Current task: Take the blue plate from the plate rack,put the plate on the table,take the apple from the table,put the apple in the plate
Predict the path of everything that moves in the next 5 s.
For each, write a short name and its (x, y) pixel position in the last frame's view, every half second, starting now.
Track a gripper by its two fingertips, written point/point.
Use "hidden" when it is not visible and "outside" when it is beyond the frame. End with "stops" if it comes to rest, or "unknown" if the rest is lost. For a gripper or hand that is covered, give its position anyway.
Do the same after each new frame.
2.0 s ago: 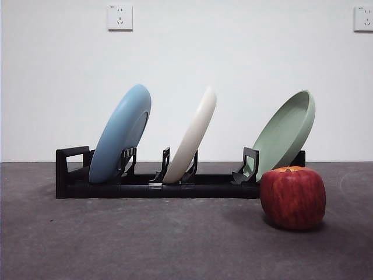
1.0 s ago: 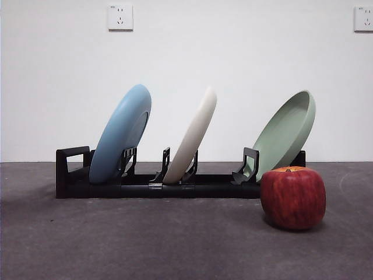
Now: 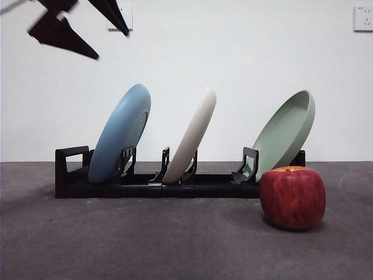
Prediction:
blue plate: (120, 134) (121, 131) (122, 99) (105, 19) (95, 45) (108, 150) (133, 212) (132, 222) stops
red apple: (293, 198) (293, 198) (293, 198) (293, 198) (293, 198) (293, 198) (293, 198) (293, 198) (293, 198) (276, 176) (236, 128)
left gripper: (99, 58)/(128, 35) (125, 99)/(154, 88) (140, 79)/(148, 82) outside outside (150, 133)/(155, 141) (172, 185)/(189, 193) (177, 78)/(236, 75) outside outside outside
right gripper: outside outside outside outside outside outside outside (333, 54)/(357, 73) (256, 134)/(316, 140) (242, 178)/(300, 169) (209, 138)/(260, 124)

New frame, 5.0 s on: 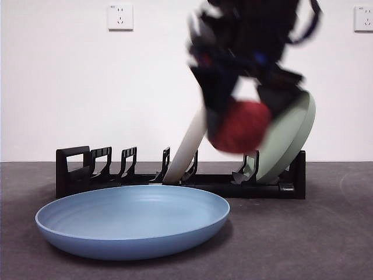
red apple: (240, 127) (156, 155) (153, 187) (150, 197) (145, 196) stops
right gripper: (212, 136)/(264, 123) (123, 173)/(178, 162) (121, 205)/(175, 193) (134, 167)/(191, 160) (171, 37)/(233, 51) outside (311, 66)/(318, 73) (315, 65)/(322, 72) stops

